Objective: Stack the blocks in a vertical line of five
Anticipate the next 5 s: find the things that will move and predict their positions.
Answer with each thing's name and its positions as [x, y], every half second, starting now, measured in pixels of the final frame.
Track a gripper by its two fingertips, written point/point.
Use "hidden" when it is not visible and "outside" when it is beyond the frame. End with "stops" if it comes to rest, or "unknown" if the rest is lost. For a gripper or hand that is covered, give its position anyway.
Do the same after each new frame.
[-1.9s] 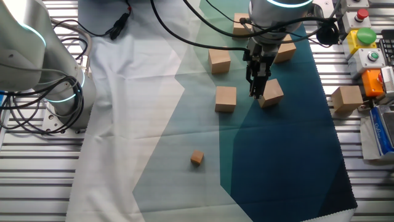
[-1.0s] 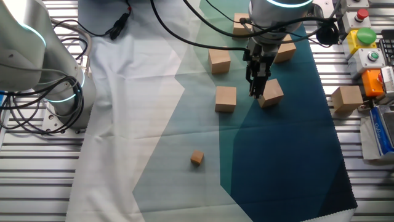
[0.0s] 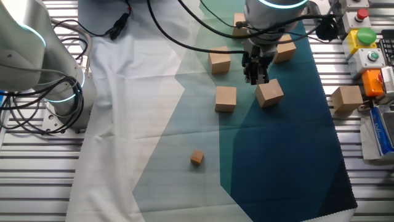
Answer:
gripper: [249, 78]/[250, 83] [247, 81]/[247, 81] [253, 82]/[253, 82] [272, 83]/[272, 83] [285, 83]/[286, 85] [285, 79]/[289, 89] [278, 70]/[286, 92] [270, 71]/[282, 98] [268, 78]/[277, 99] [267, 82]/[277, 103] [267, 82]/[276, 104]

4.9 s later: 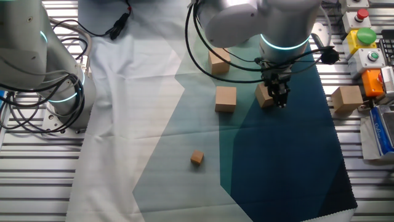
large wooden cube: [270, 93] [270, 94] [272, 95] [273, 89] [275, 85] [259, 85] [248, 85] [240, 86] stops
gripper: [267, 82]/[277, 104] [268, 84]/[275, 102] [271, 86]/[276, 101] [276, 81]/[282, 97] [275, 74]/[278, 92] [256, 75]/[256, 93] [245, 76]/[245, 93] [242, 76]/[242, 94] stops

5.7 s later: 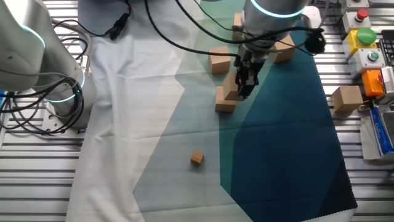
large wooden cube: [236, 86] [232, 87] [229, 87] [228, 88] [229, 89] [230, 90] stops
gripper: [239, 76]/[240, 94] [234, 76]/[234, 94] [230, 76]/[229, 94] [231, 77]/[230, 94] [231, 78]/[231, 95] [231, 79]/[231, 96] [231, 80]/[230, 97] stops

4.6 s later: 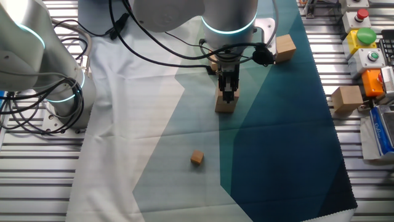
gripper: [229, 81]/[228, 98] [229, 81]/[228, 98] [229, 81]/[229, 99] [230, 79]/[231, 98] [238, 75]/[241, 100] [258, 65]/[261, 91] [264, 56]/[265, 75] [267, 52]/[268, 62] [270, 53]/[270, 53] [267, 51]/[267, 51] [263, 53]/[263, 53]

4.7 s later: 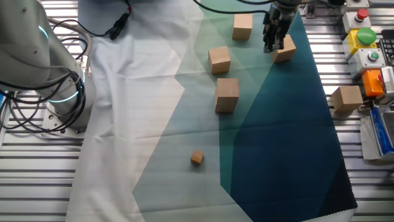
gripper: [267, 51]/[267, 51] [263, 53]/[263, 53] [260, 55]/[260, 55] [253, 56]/[253, 56] [252, 56]/[252, 56] [252, 56]/[252, 56] [252, 56]/[252, 56] [241, 55]/[241, 55] [232, 52]/[232, 56] [228, 45]/[230, 60] [225, 38]/[228, 64]

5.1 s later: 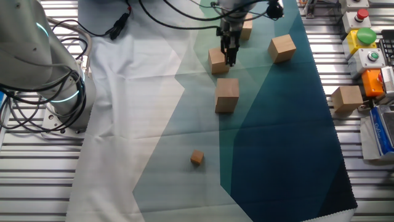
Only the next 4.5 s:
large wooden cube: [219, 60] [219, 60] [219, 60] [220, 60] [225, 56] [230, 52] [227, 55] [223, 65] [224, 70] [226, 71]
gripper: [223, 38]/[227, 65] [222, 45]/[225, 67] [222, 47]/[224, 66] [223, 51]/[224, 65] [228, 46]/[230, 61] [235, 40]/[237, 56] [232, 42]/[235, 60] [228, 54]/[231, 72] [230, 58]/[233, 77] [231, 59]/[235, 78]

